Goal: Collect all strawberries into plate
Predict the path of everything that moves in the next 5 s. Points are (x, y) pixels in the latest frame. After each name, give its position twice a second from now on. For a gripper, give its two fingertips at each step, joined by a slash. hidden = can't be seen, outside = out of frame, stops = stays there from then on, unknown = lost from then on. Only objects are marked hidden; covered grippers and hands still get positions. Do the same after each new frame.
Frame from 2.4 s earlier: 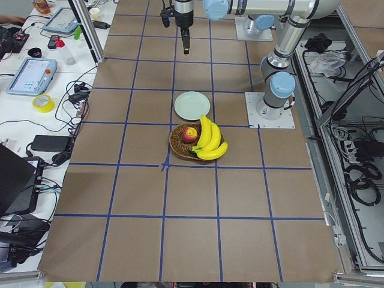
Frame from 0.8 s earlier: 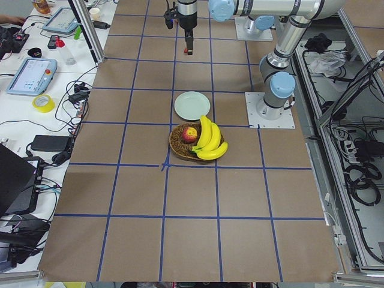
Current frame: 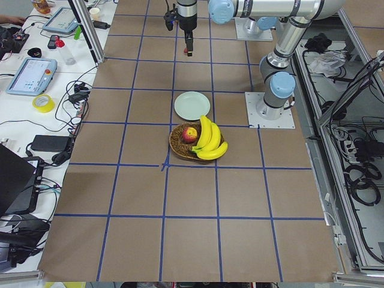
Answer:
red strawberry: (186, 51) (186, 51) (186, 51) (186, 51) (186, 51) hidden hidden (208, 67) stops
robot's right gripper: (180, 15)/(180, 7) (180, 41)/(181, 33) (186, 56)/(188, 48) (186, 57)/(187, 50) (186, 56)/(186, 51) (187, 52)/(187, 49) (191, 62)/(192, 59) (195, 70)/(198, 64) (191, 64)/(194, 56) (183, 38)/(184, 29) (186, 21)/(187, 12)

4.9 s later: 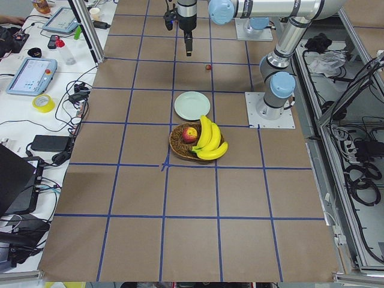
robot's right gripper: (185, 21)/(186, 13) (189, 22)/(190, 15) (189, 25)/(188, 18) (190, 25)/(189, 20) (190, 26)/(189, 23) (189, 24)/(188, 22) (185, 39)/(186, 36) (190, 66)/(190, 63) (193, 72)/(194, 69) (187, 53)/(188, 45) (179, 24)/(180, 16)

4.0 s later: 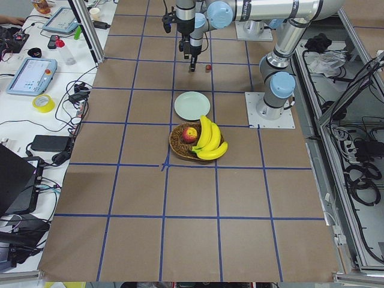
robot's right gripper: (193, 72)/(194, 69) (188, 57)/(189, 48) (180, 26)/(180, 18) (176, 23)/(178, 16) (175, 24)/(179, 17) (177, 25)/(180, 20) (178, 24)/(180, 22) (178, 21)/(180, 19) (183, 37)/(185, 34) (197, 63)/(198, 61) (197, 73)/(199, 70)

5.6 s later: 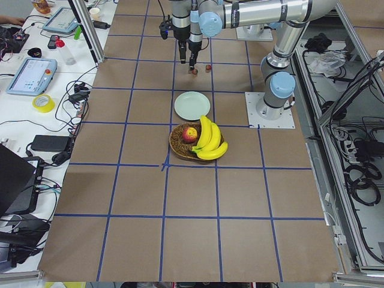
red strawberry: (195, 72) (195, 72) (195, 72) (195, 72) (195, 72) (195, 72) (195, 72) (195, 72) (194, 71) (190, 70) (187, 78)
robot's left gripper: (183, 64)/(183, 52) (183, 64)/(182, 52) (183, 65)/(183, 53) (186, 58)/(187, 47) (193, 64)/(195, 53) (194, 70)/(198, 59) (193, 73)/(198, 62) (191, 77)/(196, 66) (194, 77)/(196, 71) (192, 74)/(193, 70) (183, 83)/(184, 79)
robot's right gripper: (192, 70)/(194, 65) (186, 41)/(187, 32) (181, 7)/outside outside stops

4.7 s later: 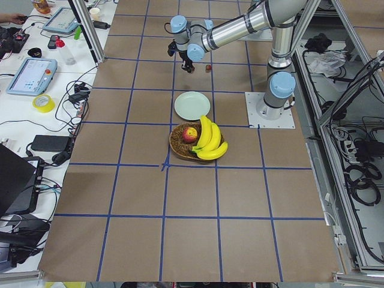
red strawberry: (189, 70) (186, 82) (184, 95) (184, 104) (189, 108) (193, 112) stops
robot's left gripper: (189, 73)/(191, 69) (182, 90)/(183, 86) (186, 104)/(186, 99) (185, 105)/(185, 100) (186, 107)/(187, 98) (185, 105)/(186, 92) (179, 85)/(181, 74) (185, 74)/(184, 63) (187, 72)/(186, 61) (191, 75)/(190, 65) (193, 74)/(192, 65)

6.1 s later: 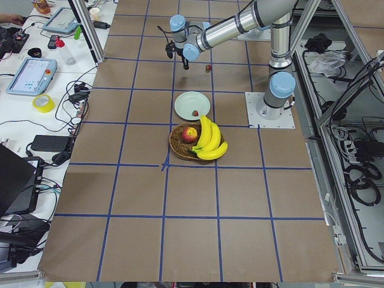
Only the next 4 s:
red strawberry: (186, 66) (178, 87) (181, 95) (185, 101) (190, 107) stops
robot's left gripper: (187, 70)/(186, 66) (178, 89)/(178, 85) (189, 108)/(189, 103) (186, 108)/(185, 95) (187, 82)/(186, 70) (197, 66)/(197, 55) (204, 71)/(204, 61) (207, 72)/(207, 63) (208, 71)/(208, 66)

